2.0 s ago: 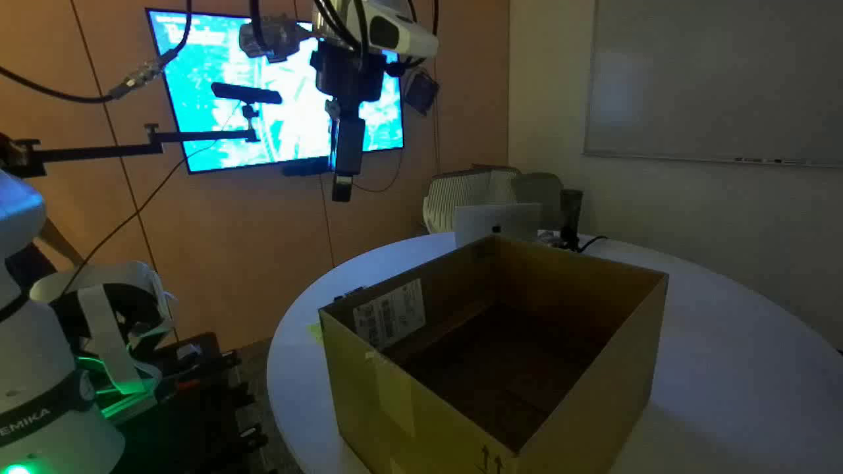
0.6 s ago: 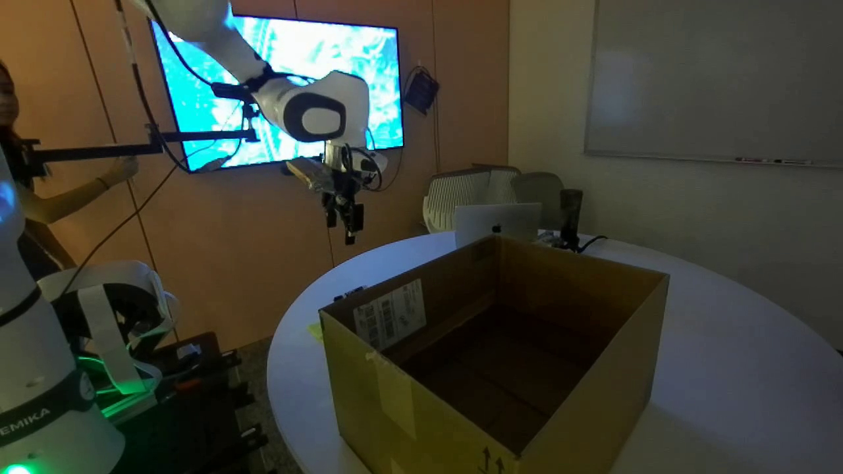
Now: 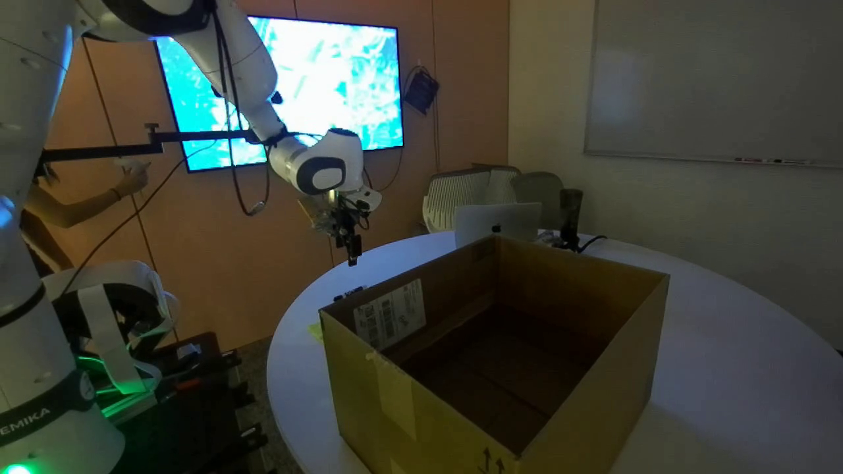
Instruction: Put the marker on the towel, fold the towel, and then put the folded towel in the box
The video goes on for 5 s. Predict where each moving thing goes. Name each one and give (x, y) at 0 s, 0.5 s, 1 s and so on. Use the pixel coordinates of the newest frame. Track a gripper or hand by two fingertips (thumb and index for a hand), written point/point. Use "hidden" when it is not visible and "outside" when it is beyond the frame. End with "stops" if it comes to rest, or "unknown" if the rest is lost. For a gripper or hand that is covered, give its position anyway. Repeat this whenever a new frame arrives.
dark marker: (349, 294) (349, 294) (349, 294) (349, 293) (348, 292) (347, 291) (350, 285) (367, 274) (382, 282) hidden hidden
human hand: (137, 165)/(150, 163) (143, 177)/(154, 180) (166, 195)/(177, 197) (166, 195)/(178, 197) (158, 184)/(170, 186) (151, 173)/(162, 175) (140, 163)/(152, 166) (129, 173)/(142, 178) (127, 190)/(140, 195) stops
gripper: (353, 264)/(341, 248) (338, 272)/(324, 256) (348, 288)/(333, 273) (359, 301)/(343, 289) (359, 299)/(345, 292) (352, 296)/(349, 295) (351, 288)/(348, 286) (371, 277)/(368, 276) (384, 305)/(381, 303) (388, 321)/(385, 319) (385, 325)/(383, 323)

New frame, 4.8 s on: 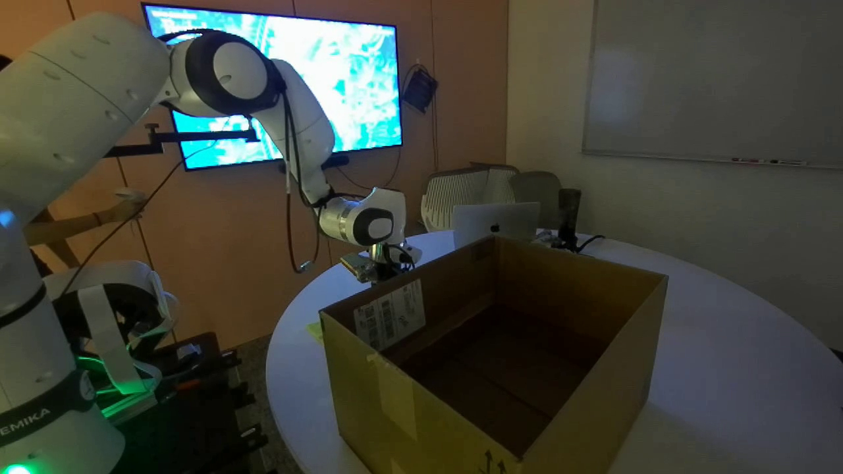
human hand: (133, 194)/(146, 199) (128, 194)/(141, 199) (111, 180)/(126, 183) (90, 176)/(106, 180) (92, 187)/(108, 190) (96, 200)/(112, 202) (100, 211)/(116, 215) (99, 217)/(115, 221) (97, 217)/(112, 222) (95, 217)/(110, 222) (95, 206)/(109, 212)
gripper: (387, 325)/(384, 322) (382, 326)/(380, 323) (380, 326)/(373, 318) (366, 317)/(354, 302) (337, 319)/(324, 302) (347, 331)/(335, 312) (367, 354)/(358, 332) (375, 375)/(369, 350) (375, 376)/(372, 351) (376, 373)/(373, 355) (372, 364)/(372, 362)

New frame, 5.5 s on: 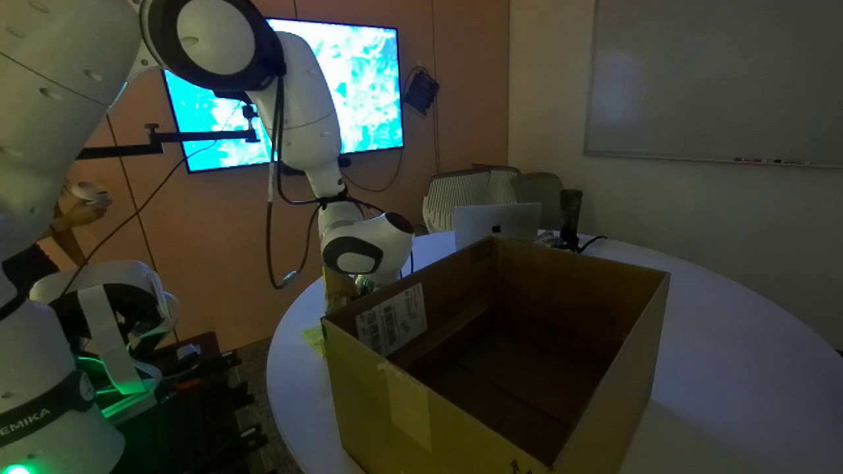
human hand: (96, 192)/(109, 200) (106, 200)/(120, 205) (110, 204)/(125, 208) (113, 202)/(128, 205) (117, 186)/(132, 189) (120, 171)/(136, 173) (144, 182)/(160, 184) (163, 198)/(179, 201) (163, 205)/(178, 209) (156, 210)/(170, 214) (152, 211)/(166, 217)
gripper: (348, 345)/(347, 343) (341, 328)/(341, 326) (332, 329)/(331, 328) (332, 335)/(331, 334) (338, 327)/(331, 320) (341, 287)/(331, 271) (371, 284)/(365, 266) (408, 312)/(408, 293) (427, 331)/(428, 310) (427, 340)/(429, 319) (425, 340)/(427, 324)

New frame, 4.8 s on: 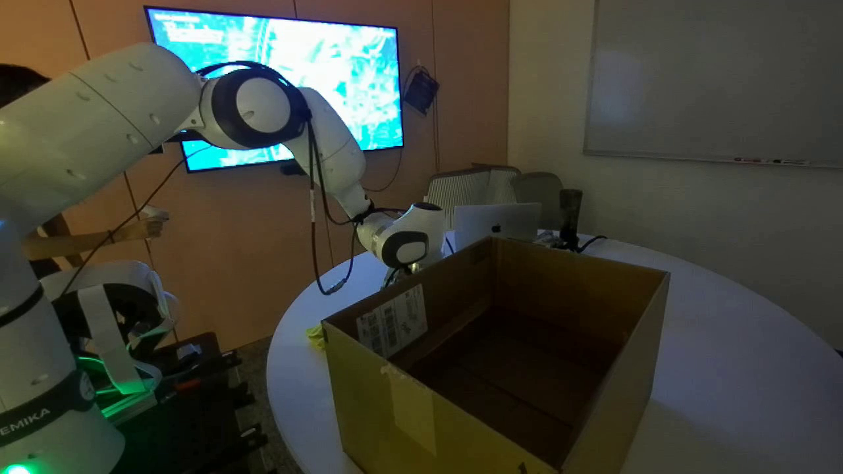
human hand: (153, 213)/(167, 219) (150, 208)/(165, 215) (143, 188)/(157, 194) (135, 171)/(148, 176) (150, 179)/(163, 185) (166, 182)/(181, 183) (170, 187)/(183, 188) (131, 168)/(147, 172) (109, 184)/(126, 189) (116, 197)/(133, 200) (130, 189)/(147, 192)
gripper: (425, 341)/(428, 321) (425, 337)/(426, 329) (410, 335)/(410, 334) (402, 310)/(402, 309) (387, 284)/(387, 283) (389, 278)/(389, 278) (414, 282)/(416, 278) (398, 287)/(404, 272) (363, 292)/(364, 273) (346, 322)/(338, 304) (356, 326)/(344, 311)

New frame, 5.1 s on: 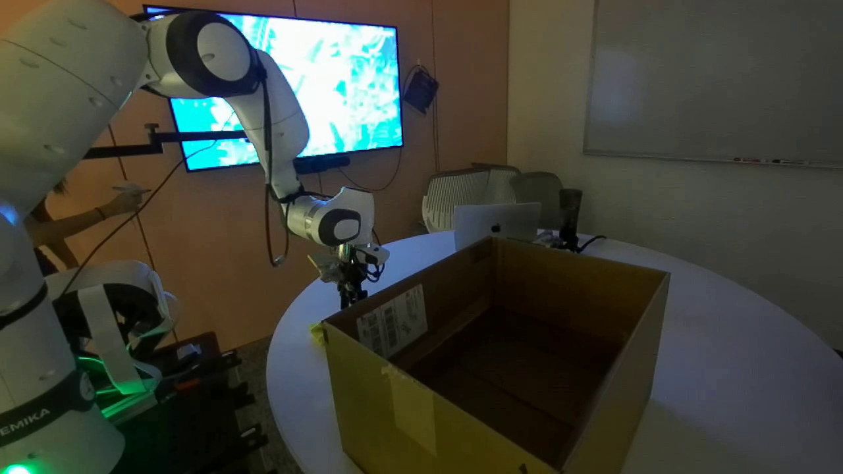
yellow towel: (362, 334) (362, 334) (362, 334) (362, 334) (364, 330) (369, 308) (400, 271) (457, 219) (499, 212) (487, 288) (476, 354)
human hand: (132, 188)/(149, 191) (145, 198)/(162, 199) (143, 209)/(160, 209) (134, 209)/(150, 210) (119, 184)/(133, 188) (96, 150)/(110, 155) (70, 106)/(83, 113) (28, 76)/(40, 87) (21, 102)/(35, 113) (42, 163)/(55, 172) outside
gripper: (357, 324)/(346, 309) (368, 316)/(356, 301) (378, 321)/(366, 306) (379, 330)/(367, 315) (376, 328)/(371, 322) (378, 305)/(376, 304) (405, 267)/(403, 266) (465, 219)/(463, 218) (512, 182)/(511, 180) (498, 285)/(497, 283) (480, 378)/(478, 375)

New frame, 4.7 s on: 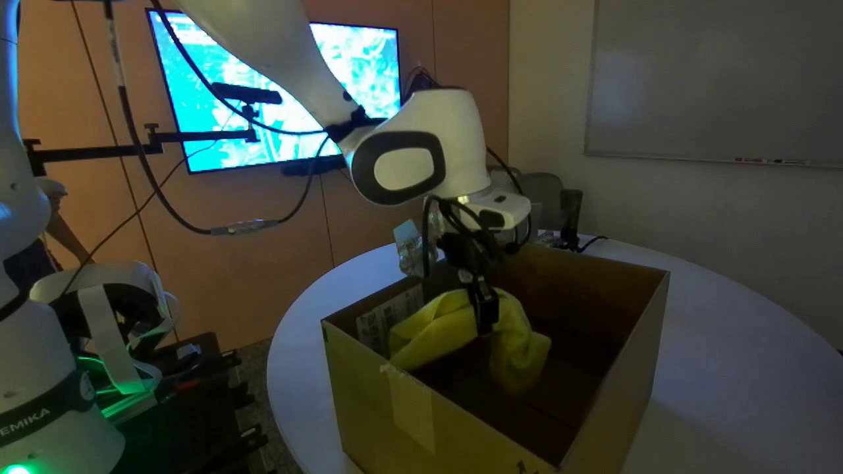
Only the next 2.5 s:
yellow towel: (469, 337) (483, 370) (497, 402) (506, 424) stops
gripper: (487, 332)/(485, 329) (482, 400)/(480, 397) (497, 404)/(486, 386) (498, 344)/(475, 311) (420, 236)/(405, 210) (353, 142)/(347, 127)

